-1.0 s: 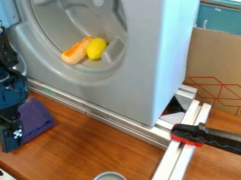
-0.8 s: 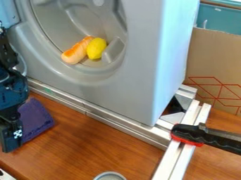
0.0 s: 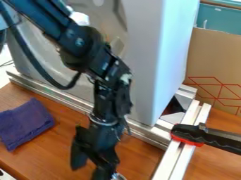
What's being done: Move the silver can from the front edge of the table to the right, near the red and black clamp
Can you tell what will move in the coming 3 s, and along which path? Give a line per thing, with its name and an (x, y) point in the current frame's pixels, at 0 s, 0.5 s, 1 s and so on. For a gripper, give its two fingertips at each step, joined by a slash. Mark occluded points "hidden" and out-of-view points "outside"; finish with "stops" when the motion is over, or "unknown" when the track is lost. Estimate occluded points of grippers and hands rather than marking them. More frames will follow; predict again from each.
silver can: (110, 179) hidden hidden hidden (136, 151) stops
black robot gripper: (76, 168)/(98, 179) outside outside outside (108, 164)/(128, 179) (90, 160)/(109, 179) (60, 154)/(78, 176)

